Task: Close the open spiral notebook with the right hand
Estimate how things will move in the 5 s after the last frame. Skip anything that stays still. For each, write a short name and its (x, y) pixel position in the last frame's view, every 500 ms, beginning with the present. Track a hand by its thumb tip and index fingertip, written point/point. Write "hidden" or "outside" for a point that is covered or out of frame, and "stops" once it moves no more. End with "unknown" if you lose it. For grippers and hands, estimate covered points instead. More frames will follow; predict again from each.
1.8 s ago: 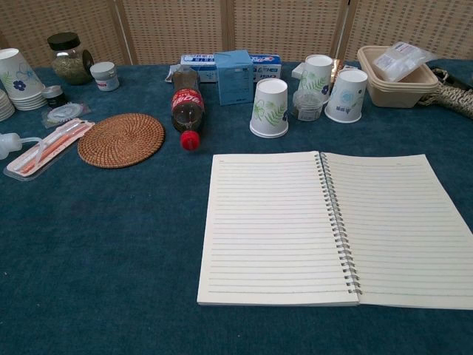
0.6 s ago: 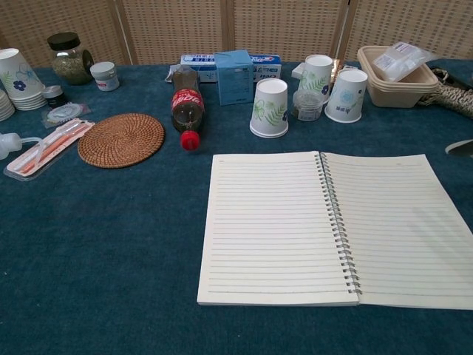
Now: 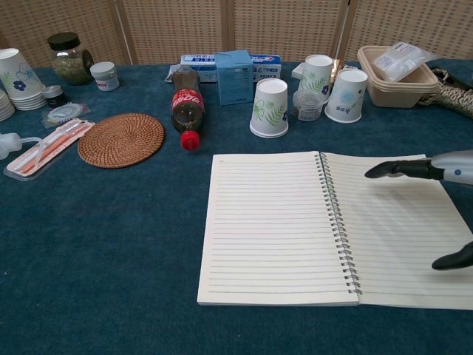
white spiral notebook: (338, 228) (342, 230) (371, 246) (402, 260) (408, 263) (408, 263) (408, 263) (408, 263) (404, 257) (391, 244) (376, 228)
right robot hand: (432, 266)/(364, 175) (426, 282)/(359, 196) (465, 309)/(395, 218) (472, 328)/(433, 234) outside outside outside outside outside outside outside

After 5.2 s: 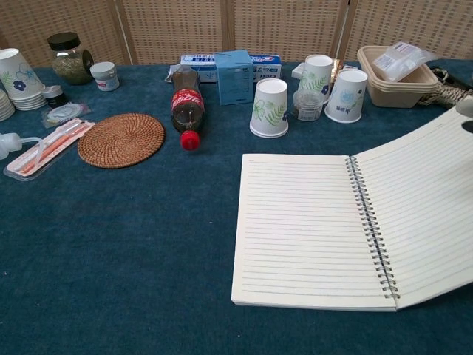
white spiral notebook: (370, 218) (353, 206) (329, 214) (317, 216) (314, 217) (314, 216) (315, 219) (316, 224) (315, 230) stops
right robot hand: (472, 259)/(462, 125) (465, 224)/(419, 79) (404, 209)/(375, 60) (335, 218)/(292, 77) (307, 225)/(252, 102) (319, 194)/(267, 81) (309, 149)/(274, 80) (272, 120)/(252, 95) (256, 100)/(237, 87) (323, 102)/(293, 62) (400, 112)/(363, 41)

